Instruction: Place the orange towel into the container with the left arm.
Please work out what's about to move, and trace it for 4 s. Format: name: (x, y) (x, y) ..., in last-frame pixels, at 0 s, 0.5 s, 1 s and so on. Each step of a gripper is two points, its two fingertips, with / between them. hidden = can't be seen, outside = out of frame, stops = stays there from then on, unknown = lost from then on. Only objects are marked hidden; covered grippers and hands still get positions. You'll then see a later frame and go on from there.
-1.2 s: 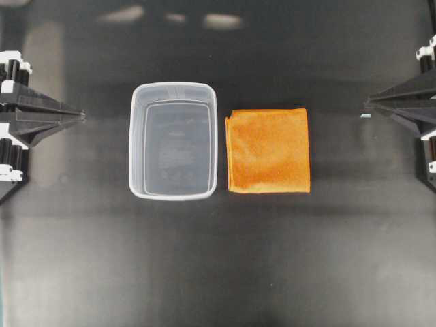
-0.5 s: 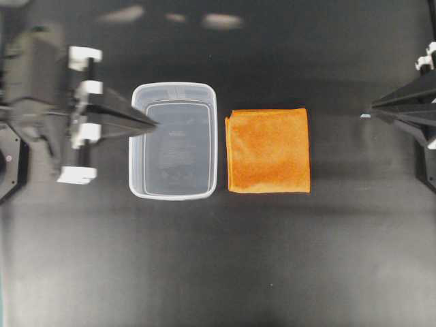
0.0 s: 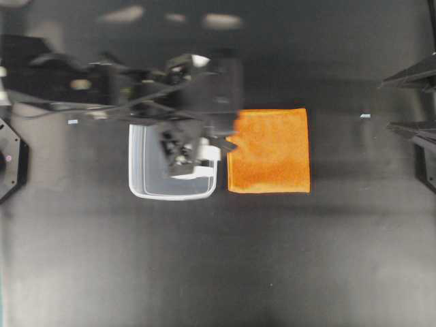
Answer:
orange towel: (268, 151) (268, 151) (268, 151) (264, 141) (215, 129) (178, 132) (175, 138) (176, 142) (176, 142)
left gripper: (237, 114)/(236, 147) (269, 126)/(269, 153) (268, 139)/(268, 157) (261, 134)/(261, 139) (212, 121)/(212, 127) (176, 123)/(176, 129) (172, 117)/(172, 141) (170, 102)/(170, 149) (146, 103)/(144, 153)
right gripper: (379, 85)/(386, 127) (379, 85)/(387, 127) (379, 85)/(387, 127) (381, 85)/(389, 126) (382, 85)/(390, 125) (382, 85)/(390, 125) (382, 85)/(390, 125) (383, 86)/(391, 126) (388, 87)/(395, 127)

